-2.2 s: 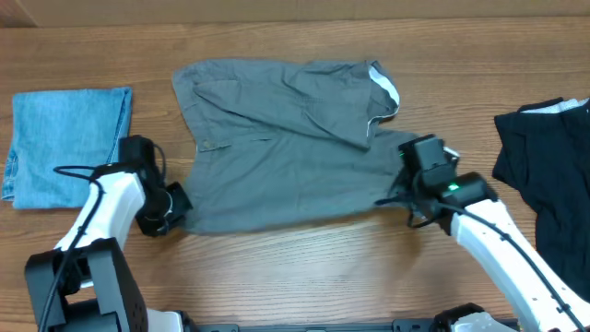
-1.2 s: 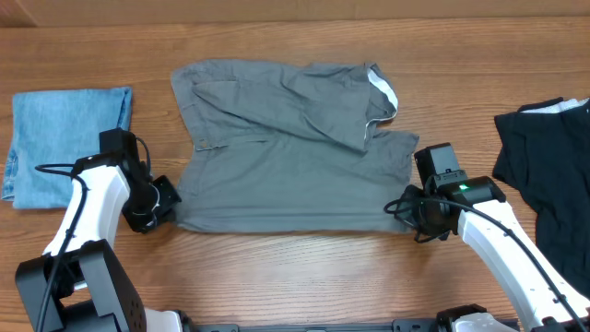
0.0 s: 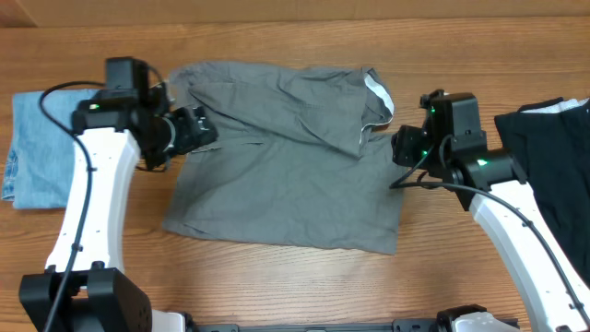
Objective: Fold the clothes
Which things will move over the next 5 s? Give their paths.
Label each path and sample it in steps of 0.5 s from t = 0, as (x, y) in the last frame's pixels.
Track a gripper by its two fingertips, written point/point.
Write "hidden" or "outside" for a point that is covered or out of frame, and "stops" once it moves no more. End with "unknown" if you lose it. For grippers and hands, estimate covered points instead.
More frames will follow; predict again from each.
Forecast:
robot's left gripper: (177, 152)/(217, 133) (190, 148)/(232, 132) stops
robot's right gripper: (392, 139)/(410, 143) (371, 116)/(391, 116) (369, 113)/(395, 112) (362, 84)/(379, 84) (359, 106)/(374, 107) (347, 114)/(365, 116) (343, 118)/(364, 119) (346, 114)/(372, 117) (332, 116)/(358, 118) (345, 97)/(355, 98) (356, 59)/(357, 59)

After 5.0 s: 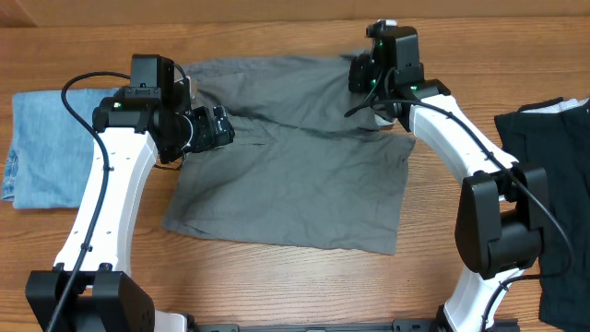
robot's right gripper: (356, 62)/(356, 62) (358, 30)/(359, 30) (368, 32)/(378, 32) (364, 34)/(404, 36) (393, 64)/(437, 67) (378, 88)/(411, 92) (373, 97)/(390, 100) (368, 104)/(386, 107) (367, 101)/(383, 104) (371, 100)/(371, 100) (391, 71)/(391, 71)

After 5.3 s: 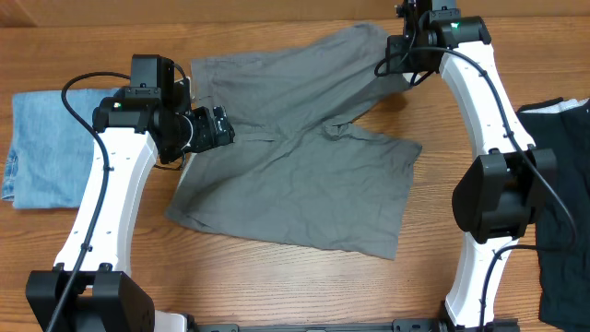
robot's right gripper: (395, 59)/(395, 59) (392, 72)/(392, 72) (398, 94)/(398, 94) (407, 69)/(409, 69) (410, 74)/(410, 74) (369, 70)/(369, 70) (351, 129)/(351, 129) (359, 77)/(359, 77) (387, 90)/(387, 90) (406, 124)/(406, 124) (404, 88)/(404, 88)

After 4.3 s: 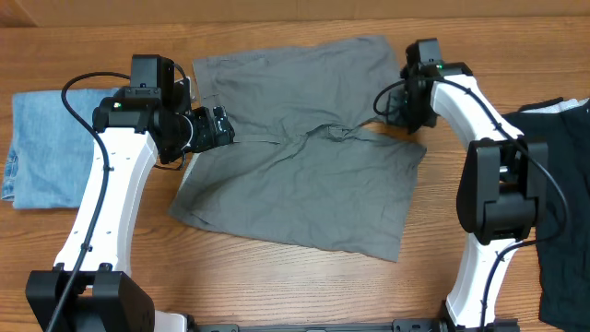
robot's right gripper: (399, 122)/(399, 122) (408, 104)/(408, 104) (396, 113)/(396, 113) (399, 127)/(400, 127) (382, 86)/(382, 86) (378, 122)/(378, 122) (335, 94)/(335, 94) (307, 141)/(307, 141) (304, 95)/(304, 95) (315, 100)/(321, 100) (317, 112)/(321, 112)

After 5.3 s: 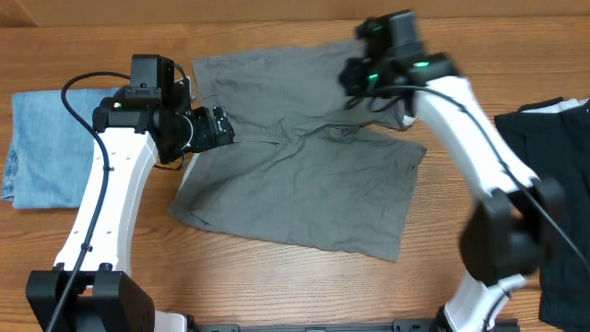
robot's right gripper: (342, 80)/(345, 81) (404, 122)/(404, 122) (418, 154)/(418, 154) (405, 209)/(433, 223) (395, 223)/(421, 242) (378, 235)/(396, 253) (376, 246)/(386, 256) (385, 255)/(388, 257) (395, 234)/(400, 238) (389, 234)/(408, 247) (381, 234)/(393, 245)

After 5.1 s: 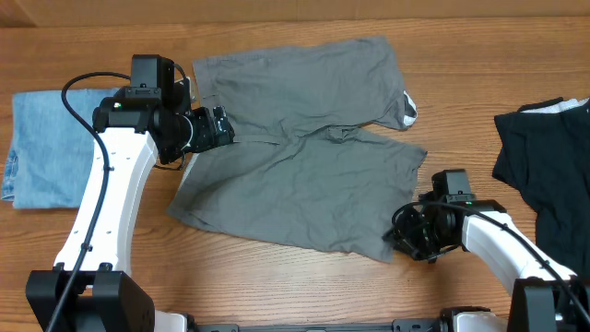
robot's left gripper: (190, 148)/(232, 132) (190, 148)/(232, 132) (190, 148)/(232, 132) (176, 169)/(220, 153) (166, 212)/(206, 191) (173, 215)/(210, 191) (154, 216)/(193, 193) (155, 213)/(188, 194) (165, 210)/(193, 195) (184, 204)/(184, 203) (178, 200)/(178, 200)

